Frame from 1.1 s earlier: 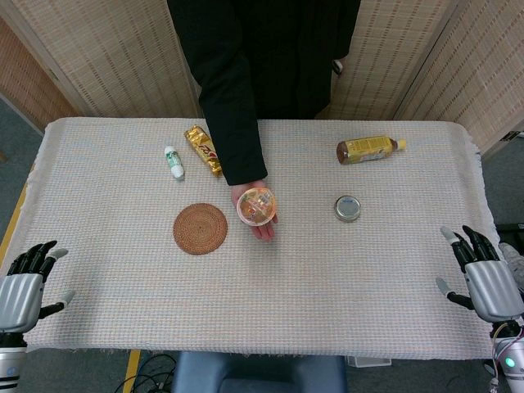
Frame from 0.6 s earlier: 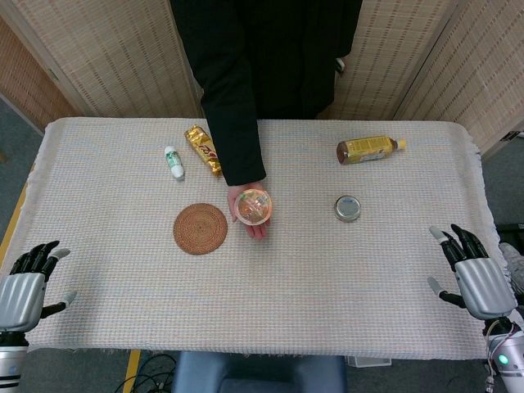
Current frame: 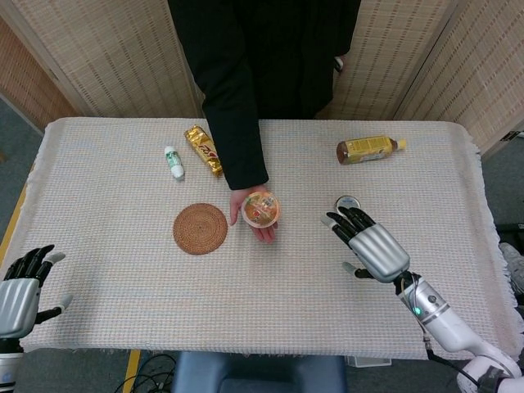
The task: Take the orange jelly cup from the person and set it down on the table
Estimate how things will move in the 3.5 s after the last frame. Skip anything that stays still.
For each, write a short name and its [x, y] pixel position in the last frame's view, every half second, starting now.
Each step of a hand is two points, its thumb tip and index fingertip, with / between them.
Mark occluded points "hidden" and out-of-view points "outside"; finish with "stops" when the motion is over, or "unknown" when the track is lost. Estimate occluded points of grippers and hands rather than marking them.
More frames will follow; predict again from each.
orange jelly cup: [260, 210] [259, 210] [257, 212] [254, 216] [289, 220] [320, 226] [326, 229] [326, 227]
left robot hand: [71, 296]/[65, 255] [67, 297]/[59, 256] [65, 299]/[57, 258] [63, 300]/[55, 259] [62, 299]/[54, 258] [65, 299]/[57, 258] stops
right robot hand: [343, 264]/[322, 218] [288, 246]/[261, 200] [267, 237]/[242, 195] [261, 235]/[239, 198] [294, 239]/[273, 201] [323, 243]/[306, 207] [336, 241]/[322, 206] [349, 233]/[336, 195]
human hand (outstretched) on the left: [232, 224]/[261, 240] [230, 224]/[260, 240] [227, 223]/[258, 242] [223, 223]/[255, 244] [219, 222]/[253, 242] stops

